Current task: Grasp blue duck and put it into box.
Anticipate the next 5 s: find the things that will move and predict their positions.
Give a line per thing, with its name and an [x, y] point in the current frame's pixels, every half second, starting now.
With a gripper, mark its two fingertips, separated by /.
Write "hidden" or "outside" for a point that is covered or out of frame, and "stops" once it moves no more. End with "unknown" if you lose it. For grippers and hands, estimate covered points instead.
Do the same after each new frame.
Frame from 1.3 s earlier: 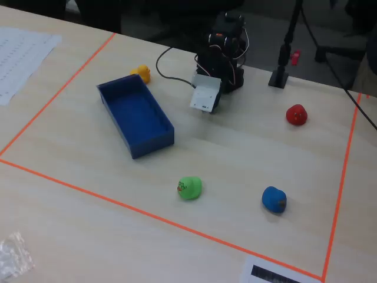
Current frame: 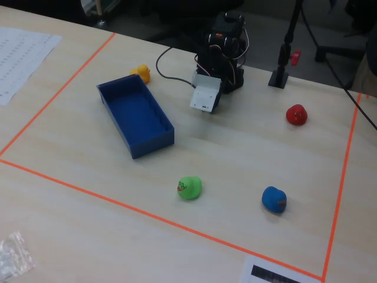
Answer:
blue rubber duck: [274, 200] [274, 200] [274, 200] [274, 200] [274, 200] [274, 200] [274, 200] [258, 186] [216, 150] [175, 114] [144, 99]
black robot gripper: [203, 111]/[211, 113] [203, 111]/[211, 113] [203, 111]/[212, 114] [206, 114]/[212, 114] [242, 140]/[261, 137] [252, 167]/[280, 159] [252, 192]/[289, 180] [238, 193]/[276, 181] [202, 157]/[229, 152] [167, 121]/[182, 122] [138, 105]/[147, 110]

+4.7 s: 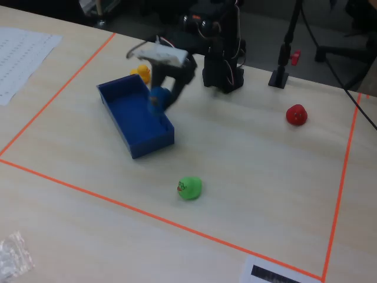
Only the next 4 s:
blue rubber duck: [158, 100] [135, 99] [132, 103] [137, 109] stops
black robot gripper: [153, 107]/[163, 111] [128, 103]/[136, 110] [124, 105]/[135, 113] [150, 107]/[162, 114] [196, 110]/[202, 110] [202, 110]/[208, 111] stops

